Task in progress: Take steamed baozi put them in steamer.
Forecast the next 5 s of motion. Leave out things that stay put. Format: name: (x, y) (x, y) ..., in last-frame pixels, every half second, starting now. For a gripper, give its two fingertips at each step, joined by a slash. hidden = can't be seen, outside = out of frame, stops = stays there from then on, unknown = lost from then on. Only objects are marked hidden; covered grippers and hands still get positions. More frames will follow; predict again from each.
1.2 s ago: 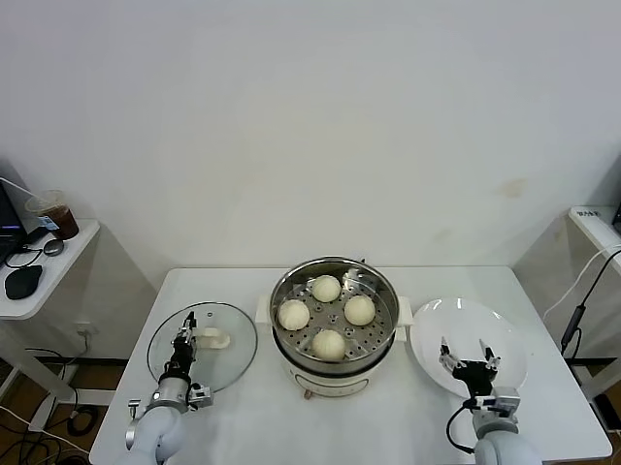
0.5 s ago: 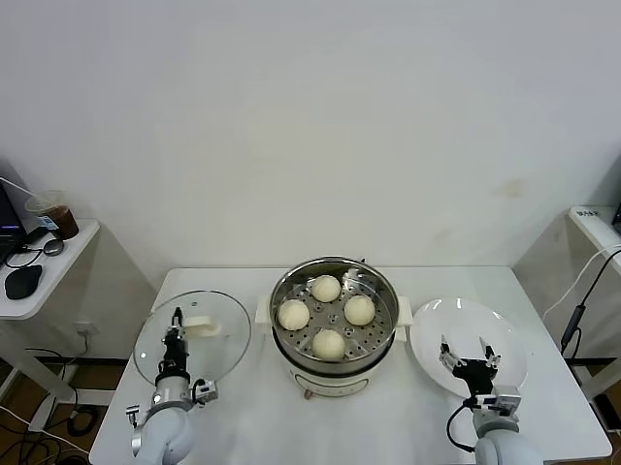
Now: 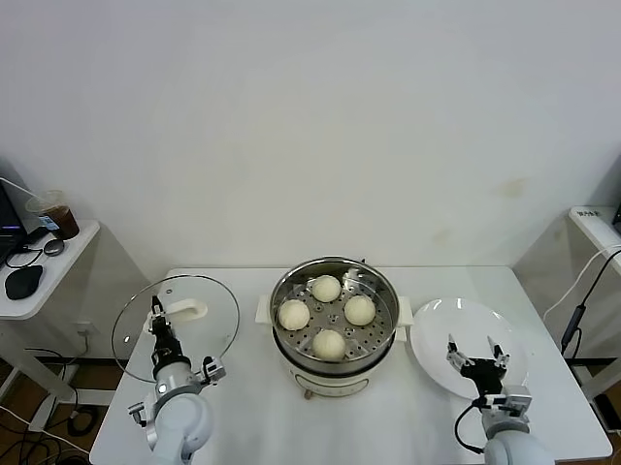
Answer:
glass lid with white handle: (176, 327) (188, 319) (245, 308) (316, 303) (342, 304) (341, 309) (336, 309) stops
robot's left gripper: (157, 296)/(158, 298) (166, 285)/(167, 288) (223, 271)/(224, 274) (299, 263)/(299, 266) (327, 261)/(328, 265) (329, 268)/(329, 272) (326, 269)/(326, 273) (324, 271)/(324, 274) (328, 271)/(328, 280) (322, 268)/(325, 293) (303, 272)/(311, 301)
robot's right gripper: (493, 336)/(455, 333) (501, 336)/(463, 332) (508, 338)/(469, 333) (509, 344)/(471, 338) (505, 346)/(467, 340) (503, 347)/(465, 341) (501, 349)/(463, 343) (500, 350)/(463, 344) (499, 350)/(462, 344) (497, 350)/(460, 345) (494, 351)/(457, 346)

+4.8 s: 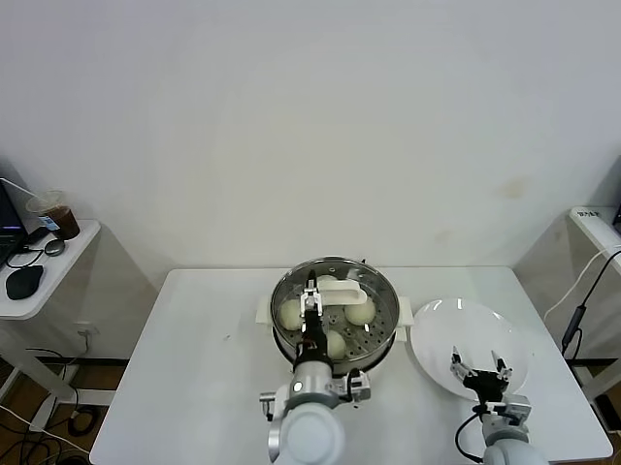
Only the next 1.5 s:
robot's left gripper: (313, 273)/(319, 302) (268, 259)/(285, 289) (208, 291)/(247, 312) (182, 352)/(226, 361)
robot's right gripper: (496, 351)/(459, 345) (488, 349)/(451, 345) (483, 344)/(445, 343) (476, 359)/(436, 359)

